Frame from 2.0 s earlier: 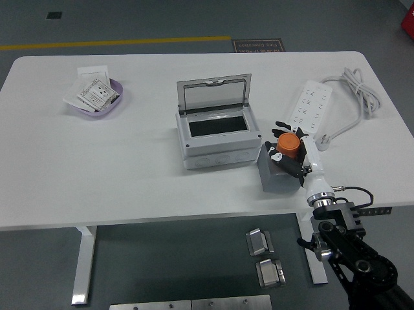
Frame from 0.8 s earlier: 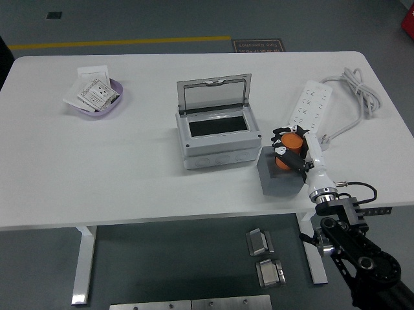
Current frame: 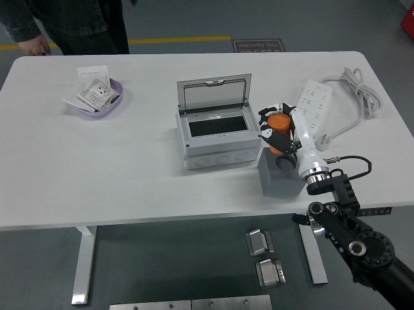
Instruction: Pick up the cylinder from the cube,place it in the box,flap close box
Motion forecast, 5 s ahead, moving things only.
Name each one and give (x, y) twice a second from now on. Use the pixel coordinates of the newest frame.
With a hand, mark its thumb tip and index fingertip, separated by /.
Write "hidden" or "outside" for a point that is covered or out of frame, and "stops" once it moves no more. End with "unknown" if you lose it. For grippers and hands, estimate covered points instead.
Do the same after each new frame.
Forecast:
orange cylinder: (280, 134) (245, 105) (219, 109) (215, 114) (219, 114) (220, 115) (219, 119) (208, 127) (203, 129) stops
white and black robot hand: (263, 124)/(259, 114) (226, 101)/(221, 96) (204, 114)/(199, 104) (200, 121)/(195, 112) (204, 120)/(199, 112) (206, 122)/(199, 111) (205, 127)/(193, 108) (207, 128)/(197, 100) (213, 96)/(209, 60) (205, 88)/(203, 54) (201, 101)/(198, 69)
human hand on the right: outside (208, 26)/(210, 30) (201, 70)/(205, 80) (203, 80)/(206, 96) (204, 82)/(207, 98) (203, 84)/(206, 99) (202, 87)/(205, 101) (202, 85)/(206, 102) (203, 81)/(206, 103) (202, 82)/(204, 103) (202, 82)/(202, 103)
human hand on the left: (49, 53)/(41, 58) (103, 56)/(97, 61) (122, 41)/(120, 45) (134, 34)/(133, 39) (133, 27)/(133, 32) (133, 21)/(134, 25) outside outside (127, 36)/(129, 41) (132, 44)/(130, 49) (133, 48)/(129, 53)

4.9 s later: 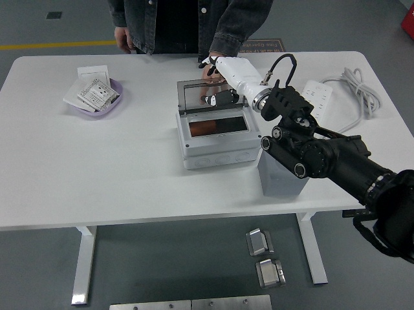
transparent box lid: (214, 94) (215, 97) (215, 103) (216, 108) (217, 115) (218, 121) stops
white and black robot hand: (201, 98)/(199, 67) (198, 110)/(195, 79) (200, 122)/(193, 91) (206, 129)/(201, 98) (215, 133)/(210, 101) (235, 121)/(237, 86) (300, 96)/(319, 64) (349, 92)/(373, 69) (361, 94)/(386, 76) (363, 94)/(384, 80) (359, 96)/(371, 85)
human hand on the right: (202, 82)/(202, 103) (201, 82)/(202, 103) (200, 82)/(202, 102) (199, 82)/(201, 103) (199, 83)/(202, 102) (152, 64)/(157, 76) outside outside outside outside outside
human hand on the left: (133, 48)/(129, 53) (133, 48)/(129, 53) (133, 47)/(130, 52) (142, 38)/(139, 44) (139, 28)/(137, 34) (127, 21)/(125, 26) outside outside outside outside outside

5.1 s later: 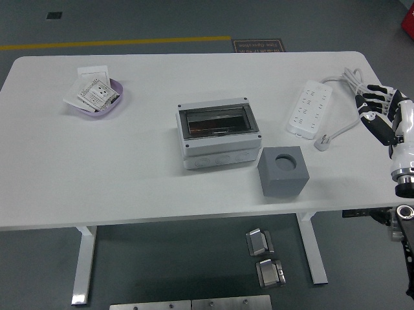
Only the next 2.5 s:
white and black robot hand: (358, 96)/(368, 87) (360, 94)/(389, 76) (348, 88)/(356, 74) (330, 108)/(318, 85) (332, 93)/(328, 86) (340, 90)/(342, 82)

